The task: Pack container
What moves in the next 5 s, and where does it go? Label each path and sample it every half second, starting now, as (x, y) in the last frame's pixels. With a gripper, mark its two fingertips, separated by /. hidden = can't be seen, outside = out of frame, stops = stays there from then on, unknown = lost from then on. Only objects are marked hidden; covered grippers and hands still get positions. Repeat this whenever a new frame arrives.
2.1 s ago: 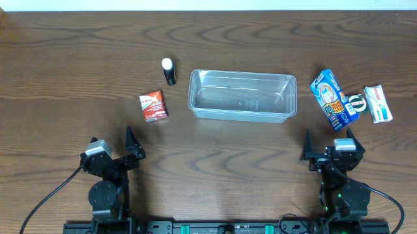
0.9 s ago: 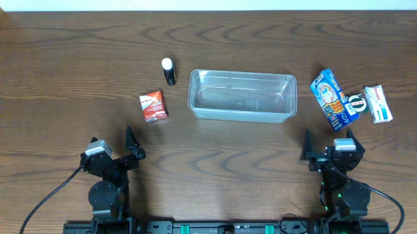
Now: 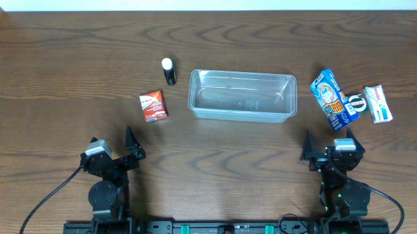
robot's right gripper: (309, 131)/(346, 130) (307, 129)/(345, 126) (288, 136)/(324, 120) (320, 84)/(354, 78) (346, 77)/(379, 76) (348, 82)/(368, 79) (330, 91)/(351, 87) (328, 97)/(348, 92) (328, 101)/(347, 96) (332, 101)/(345, 97) (335, 99)/(343, 97)

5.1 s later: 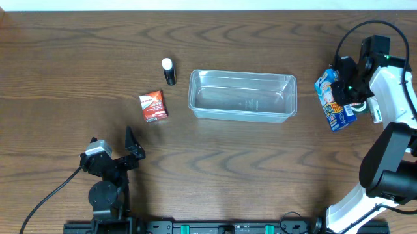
blue printed box: (336, 100) (339, 100) (350, 40) (284, 65) (266, 83) (261, 88) (260, 88) (262, 89) (264, 90) stops
robot's right gripper: (336, 99)/(342, 98) (341, 98)/(341, 98) (351, 40)/(351, 40) (277, 67)/(277, 67) (267, 81)/(267, 81) (263, 87)/(263, 87) (261, 85)/(261, 85) (265, 84)/(265, 84) (262, 89)/(266, 78) (261, 93)/(266, 81) (257, 99)/(264, 88)

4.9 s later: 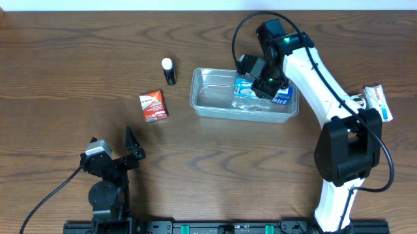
blue printed box: (263, 91) (260, 98) (259, 101) stops
robot's right gripper: (259, 96)/(265, 85) (256, 103)/(264, 94) (248, 99)/(251, 96) (219, 92)/(219, 92) (226, 105)/(226, 105) (234, 102)/(234, 102) (229, 101)/(229, 101) (230, 97)/(230, 97) (229, 97)/(229, 97) (231, 97)/(231, 97) (235, 100)/(235, 100)

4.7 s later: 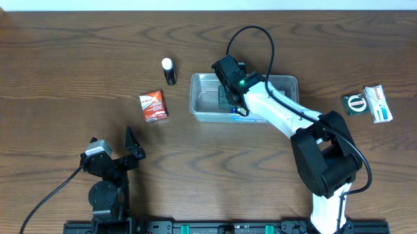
robot's right gripper: (233, 99)/(233, 99) (238, 101)/(238, 101) (243, 100)/(243, 100) (243, 95)/(243, 95) (331, 76)/(331, 76) (390, 99)/(416, 122) (386, 93)/(414, 112) (365, 98)/(394, 108) (361, 95)/(390, 104) (360, 91)/(386, 100) (359, 90)/(382, 103)

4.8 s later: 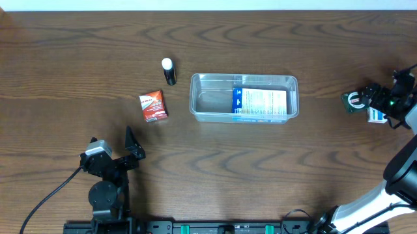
small dark green box: (354, 101) (348, 101) (341, 100) stops
white medicine box: (377, 104) (369, 104) (361, 103) (359, 104) (358, 104) (359, 104) (359, 104) (360, 104) (364, 105) (366, 105) (367, 105)
robot's right gripper: (361, 91)/(385, 102) (354, 86)/(374, 99) (349, 89)/(368, 102) (349, 91)/(365, 108) (353, 98)/(376, 112) (351, 100)/(376, 111) (350, 98)/(375, 108) (350, 99)/(375, 109) (358, 102)/(383, 114) (360, 107)/(383, 118) (358, 106)/(388, 111)

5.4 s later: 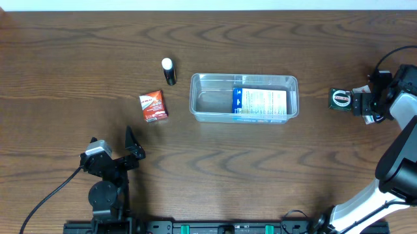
white medicine box: (367, 105) (367, 105) (366, 106) (366, 106) (366, 106) (366, 106) (370, 104) (357, 54) (271, 73) (266, 84) (261, 94)
robot's right gripper: (356, 105)/(385, 105) (352, 107)/(377, 114) (353, 106)/(379, 114) (356, 102)/(383, 109) (358, 102)/(377, 106) (358, 104)/(372, 107) (363, 102)/(374, 104) (349, 51)/(362, 51) (265, 76)/(274, 66) (258, 97)/(265, 81) (262, 90)/(265, 83)

